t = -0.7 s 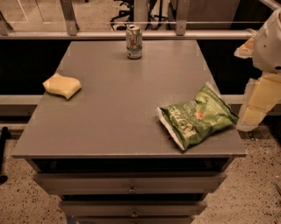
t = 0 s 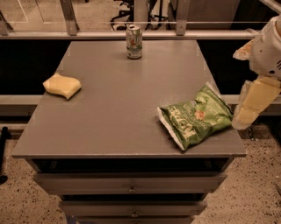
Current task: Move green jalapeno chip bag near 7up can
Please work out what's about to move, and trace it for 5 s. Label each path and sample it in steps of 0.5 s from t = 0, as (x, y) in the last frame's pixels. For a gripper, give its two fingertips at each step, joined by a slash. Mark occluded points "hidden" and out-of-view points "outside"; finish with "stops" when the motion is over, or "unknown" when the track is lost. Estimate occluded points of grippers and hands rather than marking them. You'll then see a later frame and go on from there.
green jalapeno chip bag: (196, 117) (196, 117) (196, 117) (196, 117) (196, 115) (197, 113) (204, 99) (207, 84) (199, 77) (189, 65) (175, 54)
robot gripper: (238, 126)/(234, 56) (230, 122)/(233, 63) (220, 122)/(230, 73) (212, 120)/(224, 85) (207, 112)/(213, 95) (205, 105)/(208, 99) (213, 88)/(216, 83) (218, 72)/(221, 67) (211, 65)/(213, 61) (201, 55)/(203, 50) (187, 44)/(189, 40)

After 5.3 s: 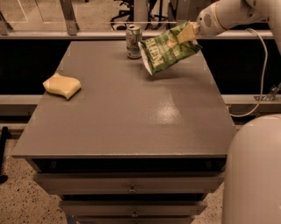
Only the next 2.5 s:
green jalapeno chip bag: (168, 49) (162, 52) (158, 55) (157, 58) stops
robot gripper: (178, 40)/(180, 36) (171, 42)/(173, 38) (166, 45)/(168, 41) (162, 47)/(164, 43) (163, 49)/(169, 42) (166, 51)/(178, 39)

